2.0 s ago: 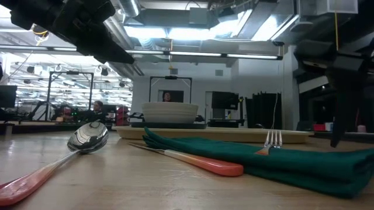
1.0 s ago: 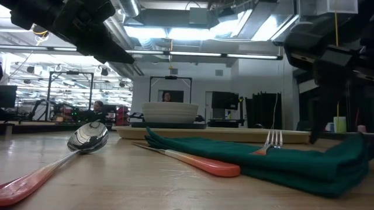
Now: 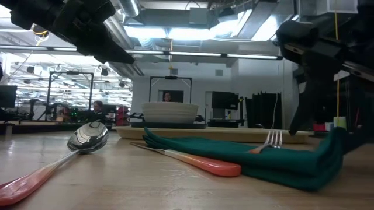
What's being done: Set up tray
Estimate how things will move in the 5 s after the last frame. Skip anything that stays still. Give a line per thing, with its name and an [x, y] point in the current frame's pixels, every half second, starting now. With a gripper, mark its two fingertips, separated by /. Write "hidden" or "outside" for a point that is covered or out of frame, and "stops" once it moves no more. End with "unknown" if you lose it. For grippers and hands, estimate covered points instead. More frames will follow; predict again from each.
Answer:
green cloth napkin: [257, 156] [248, 155] [252, 155] [261, 118] [269, 82] [257, 73] [250, 41] [229, 42] [231, 57] [229, 74] [228, 85]
fork with orange handle: [261, 149] [258, 148] [261, 148] [258, 148] [255, 149] [251, 149] stops
robot's right gripper: [327, 162]/[290, 136] [311, 160]/[301, 153] [321, 158]/[317, 156] [306, 83]/[302, 82] outside outside outside outside [238, 19]/[238, 20] [246, 45]/[246, 45] [236, 55]/[235, 54]

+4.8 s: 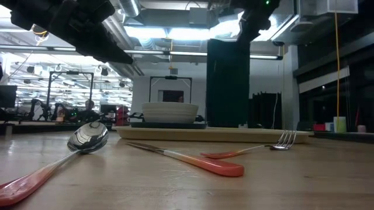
green cloth napkin: [228, 83] [227, 87] [227, 90] [226, 94] [229, 107] [232, 112] [235, 115] [239, 122] [240, 127] stops
robot's left gripper: [131, 61]/[131, 61] [132, 62]/[132, 62] [135, 71]/[135, 70] [137, 69]/[137, 69] [137, 69]/[137, 69] [136, 70]/[136, 70] [135, 69]/[135, 69] [135, 69]/[135, 69] [135, 69]/[135, 69] [135, 69]/[135, 69] [130, 65]/[130, 65]
robot's right gripper: [235, 51]/[235, 51] [234, 56]/[234, 56] [234, 59]/[234, 59] [232, 67]/[232, 67] [235, 96]/[235, 96] [236, 99]/[236, 99] [237, 99]/[237, 99] [245, 122]/[245, 122] [246, 127]/[245, 127] [249, 134]/[248, 133] [248, 133]/[248, 133]

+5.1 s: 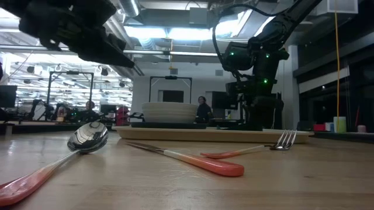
robot's left gripper: [131, 65]/[131, 65] [133, 74]/[133, 74] stops
robot's right gripper: [248, 134]/[248, 133] [251, 134]/[251, 134] [255, 135]/[254, 134] [256, 135]/[256, 134] [258, 135]/[256, 134] [261, 136]/[258, 135] [263, 138]/[255, 133] [269, 138]/[261, 132] [277, 137]/[269, 132] [281, 133]/[274, 129] [256, 112]/[254, 111]

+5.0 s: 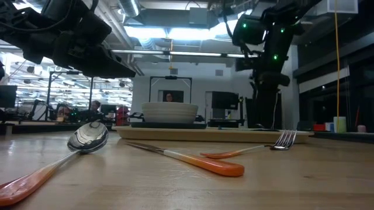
robot's left gripper: [133, 74]/[133, 74] [133, 74]/[133, 74] [133, 74]/[133, 74] [134, 74]/[133, 74] [135, 68]/[135, 68] [127, 62]/[127, 62] [127, 62]/[127, 62] [127, 62]/[127, 62] [125, 68]/[124, 68] [124, 71]/[124, 71] [124, 73]/[124, 73]
robot's right gripper: [256, 112]/[254, 111] [264, 132]/[264, 132] [264, 136]/[264, 136] [254, 115]/[254, 115] [246, 89]/[246, 89] [251, 80]/[251, 80] [243, 75]/[244, 75] [230, 65]/[230, 65] [214, 55]/[215, 55] [237, 67]/[239, 67] [245, 87]/[257, 88]

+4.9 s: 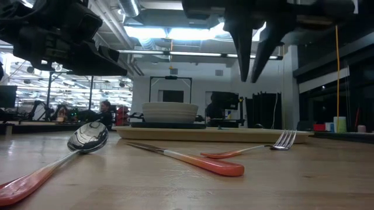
fork with orange handle: [250, 149] [250, 149] [250, 149] [250, 149] [262, 150] [277, 152] [292, 154] [294, 154] [293, 154] [294, 154] [304, 140]
robot's right gripper: [246, 82]/[254, 83] [237, 110]/[264, 114] [243, 146]/[270, 150] [258, 152]/[285, 154] [263, 153]/[290, 153] [271, 153]/[286, 153] [283, 152]/[290, 151] [280, 153]/[291, 151] [273, 154]/[289, 153] [276, 154]/[281, 153] [290, 139]/[293, 138]

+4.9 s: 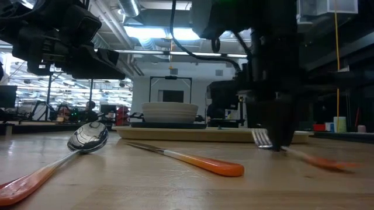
fork with orange handle: [299, 153] [319, 105] [319, 87] [318, 91] [309, 87] [285, 84] [271, 85] [257, 89] [249, 101] [249, 104] [244, 104]
robot's left gripper: [123, 77]/[122, 77] [123, 77]/[122, 77] [120, 76]/[120, 76] [117, 75]/[117, 75] [113, 86]/[112, 86] [118, 78]/[118, 78] [126, 64]/[126, 64] [135, 68]/[135, 68] [139, 59]/[139, 59] [139, 47]/[139, 47] [143, 53]/[143, 54]
robot's right gripper: [281, 151]/[285, 151] [290, 108]/[293, 109] [289, 84]/[290, 84] [295, 93]/[297, 93] [277, 76]/[278, 76] [267, 70]/[268, 70] [266, 81]/[267, 81] [251, 86]/[251, 87] [243, 99]/[243, 99] [245, 103]/[245, 103] [241, 100]/[242, 100]

